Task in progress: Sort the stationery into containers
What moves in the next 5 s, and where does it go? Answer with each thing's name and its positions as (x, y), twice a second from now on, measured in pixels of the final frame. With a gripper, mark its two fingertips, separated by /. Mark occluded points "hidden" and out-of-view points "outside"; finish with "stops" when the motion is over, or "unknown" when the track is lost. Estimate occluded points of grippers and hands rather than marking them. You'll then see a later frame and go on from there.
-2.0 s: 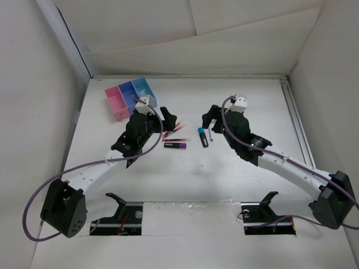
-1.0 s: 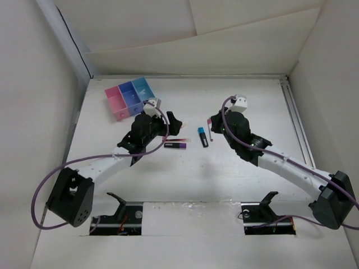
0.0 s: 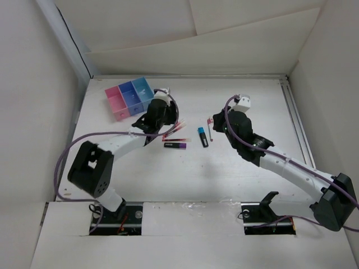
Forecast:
orange-tipped pen: (173, 128) hidden hidden (173, 128) (172, 126) (162, 107) (120, 88) (125, 91) (128, 91) (132, 93) (135, 99)
robot's left gripper: (167, 114)/(176, 114) (173, 118)/(183, 120) (174, 120)/(182, 122) (176, 121)/(181, 123) (174, 120)/(176, 120) (162, 97)/(164, 96) (117, 80)/(119, 78) (121, 83)/(123, 81) (121, 82)/(125, 80) (134, 82)/(137, 81) (197, 114)/(202, 115)

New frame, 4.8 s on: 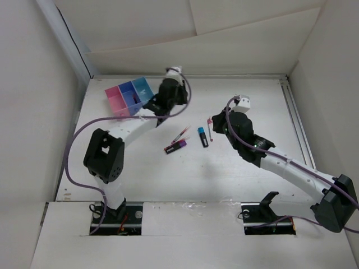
red pen with clear cap: (181, 134) hidden hidden (180, 133) (164, 117) (126, 89) (129, 93) (128, 101) stops
red pen with clear cap: (177, 143) (177, 143) (177, 143) (187, 152) stops
purple-capped black highlighter: (176, 147) (176, 147) (176, 147) (190, 162) (195, 168) stops
robot's left gripper: (183, 93)/(186, 94) (187, 123)/(193, 125) (184, 129)/(189, 130) (184, 128)/(185, 128) (167, 114)/(169, 114) (128, 80)/(130, 79) (125, 85)/(127, 84) (124, 87)/(130, 83) (179, 107)/(183, 107) (189, 141)/(195, 141) (191, 144)/(193, 144)
robot's right gripper: (213, 116)/(213, 116) (217, 114)/(221, 115) (216, 115)/(220, 116) (215, 116)/(219, 117) (215, 116)/(219, 117) (214, 117)/(218, 118) (213, 117)/(217, 118) (213, 117)/(217, 118) (219, 115)/(219, 115) (218, 114)/(223, 115) (218, 115)/(222, 116)

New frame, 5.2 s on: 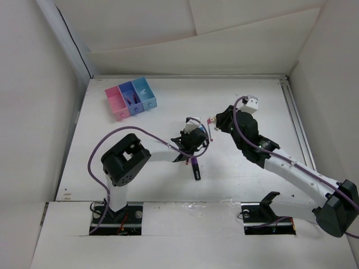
red pen with clear cap: (188, 151) (156, 117) (138, 93) (131, 95) (134, 98) stops
robot's left gripper: (189, 142)/(191, 142) (154, 109)/(156, 108) (131, 76)/(133, 75) (124, 87)/(126, 86) (123, 87)/(127, 84) (166, 96)/(169, 95) (192, 136)/(199, 137) (201, 141)/(209, 142) (201, 140)/(208, 141) (199, 140)/(203, 141) (191, 137)/(196, 138)
robot's right gripper: (217, 115)/(222, 116) (217, 115)/(221, 116) (214, 116)/(219, 118) (214, 117)/(219, 118) (214, 117)/(219, 118) (219, 116)/(219, 116) (222, 116)/(223, 116) (225, 113)/(228, 114) stops

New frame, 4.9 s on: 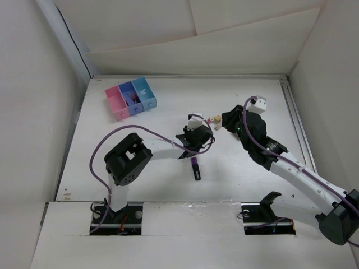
purple-capped black highlighter: (196, 169) (196, 169) (196, 169) (196, 169) (196, 169) (196, 169) (196, 169) hidden (163, 106) (148, 79) (146, 90)
robot's left gripper: (191, 139)/(196, 140) (164, 113)/(169, 111) (145, 86)/(149, 84) (142, 94)/(148, 91) (156, 94)/(163, 92) (182, 134)/(191, 134) (192, 160)/(204, 162) (198, 166)/(202, 166) (173, 124)/(177, 123) (142, 77)/(146, 74) (137, 88)/(146, 84)

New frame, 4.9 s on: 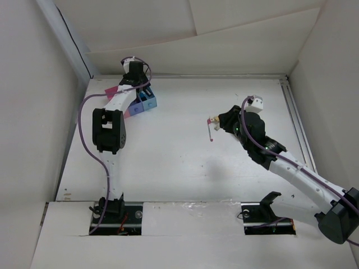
white marker with pink cap: (210, 130) (210, 130) hidden hidden hidden hidden hidden hidden hidden hidden (130, 101)
robot's left gripper: (138, 88)/(145, 84) (150, 91)/(154, 89) (201, 132)/(208, 132) (208, 135)/(215, 136) (209, 134)/(214, 134) (208, 134)/(210, 134) (187, 133)/(190, 133) (149, 104)/(151, 103) (131, 91)/(133, 90) (128, 94)/(133, 91) (156, 93)/(160, 91)
robot's right gripper: (220, 115)/(224, 116) (220, 115)/(224, 116) (226, 114)/(226, 114) (226, 114)/(229, 115) (228, 112)/(232, 113) (228, 112)/(233, 114) (228, 112)/(232, 114) (224, 114)/(228, 116) (222, 116)/(226, 117) (221, 116)/(226, 117) (225, 116)/(225, 116)

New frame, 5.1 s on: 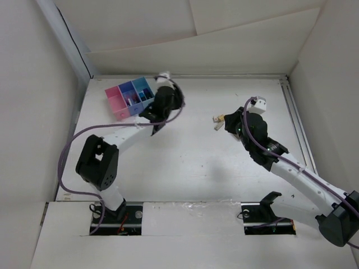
small off-white eraser: (219, 126) (219, 126) hidden hidden hidden hidden hidden hidden hidden (114, 108) (114, 108)
robot's left gripper: (177, 98)/(183, 97) (204, 136)/(213, 138) (211, 129)/(220, 131) (214, 126)/(219, 128) (217, 127)/(220, 128) (194, 132)/(198, 132) (134, 112)/(137, 110) (122, 105)/(124, 103) (116, 99)/(120, 96) (136, 94)/(141, 91) (201, 119)/(209, 119)
robot's right gripper: (225, 116)/(225, 116) (231, 112)/(234, 113) (230, 112)/(233, 114) (230, 113)/(233, 114) (230, 113)/(233, 114) (229, 113)/(233, 114) (225, 115)/(229, 116) (223, 116)/(227, 117) (223, 116)/(227, 117) (224, 115)/(228, 117) (230, 112)/(234, 114)

